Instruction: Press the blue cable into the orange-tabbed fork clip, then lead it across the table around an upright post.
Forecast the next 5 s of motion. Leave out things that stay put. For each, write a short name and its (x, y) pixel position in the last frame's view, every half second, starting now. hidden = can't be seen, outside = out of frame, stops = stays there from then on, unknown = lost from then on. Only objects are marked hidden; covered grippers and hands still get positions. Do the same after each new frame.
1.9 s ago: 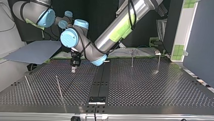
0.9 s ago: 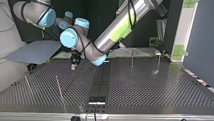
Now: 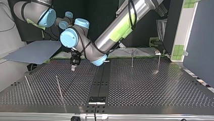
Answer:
thin blue cable: (76, 66) (75, 67) (73, 68) (73, 67) (73, 68) (75, 68) (76, 69) (79, 67) (83, 63) (85, 59) (87, 55)
robot's left gripper: (75, 68) (70, 72) (68, 73) (67, 72) (67, 72) (72, 74) (73, 74) (78, 71) (82, 66) (88, 61) (88, 56)
robot's right gripper: (68, 37) (68, 37) (69, 37) (69, 37) (69, 37) (70, 37) (70, 37) (70, 38) (69, 39) (66, 41) (61, 49)

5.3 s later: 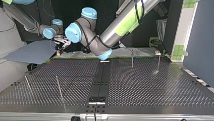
thin blue cable: (88, 53) (86, 53) (85, 54) (83, 55) (81, 55) (80, 54) (81, 56) (82, 57) (83, 59) (84, 60) (85, 63)
robot's left gripper: (87, 55) (85, 55) (83, 56) (84, 58) (82, 58) (80, 57) (78, 57) (74, 58) (69, 58) (72, 66) (74, 70)
robot's right gripper: (60, 53) (55, 61) (48, 68) (39, 72) (29, 71) (29, 71) (36, 71) (38, 72) (43, 71) stops

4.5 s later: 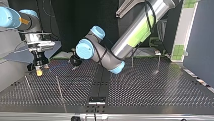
thin blue cable: (84, 60) (85, 63) (86, 65) (88, 67) (89, 70) (89, 73) (86, 76) (84, 77) (82, 77) (83, 76) (84, 76)
robot's left gripper: (72, 66) (74, 70) (76, 75) (82, 77) (87, 80) (88, 87) (83, 90) (73, 93) (73, 95) (75, 90) (77, 88)
robot's right gripper: (43, 72) (44, 72) (44, 72) (45, 72) (44, 72) (39, 75) (37, 80) (34, 84) (35, 85) (32, 83) (36, 81)

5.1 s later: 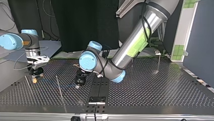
thin blue cable: (84, 76) (85, 76) (84, 77) (84, 79) (83, 80) (83, 81) (83, 82) (82, 81) (82, 81) (83, 80) (84, 77)
robot's left gripper: (77, 88) (80, 86) (81, 86) (82, 86) (83, 86) (83, 86) (83, 87) (84, 87) (84, 86) (85, 82) (89, 78)
robot's right gripper: (37, 80) (43, 76) (45, 72) (47, 69) (51, 62) (54, 59) (55, 55) (57, 49) (57, 45) stops

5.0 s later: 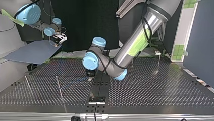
thin blue cable: (84, 77) (86, 76) (85, 76) (81, 76) (79, 76) (78, 77) (78, 77) (79, 77) (79, 77) stops
robot's left gripper: (89, 78) (93, 75) (90, 74) (82, 74) (69, 80) (69, 80) (70, 79) (74, 79) (77, 79) (78, 80) (81, 78)

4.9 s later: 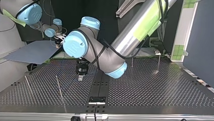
robot's left gripper: (81, 77) (83, 80) (82, 79) (85, 75) (89, 68) (95, 62) (101, 57) (106, 51) (109, 44) (114, 38) (118, 31)

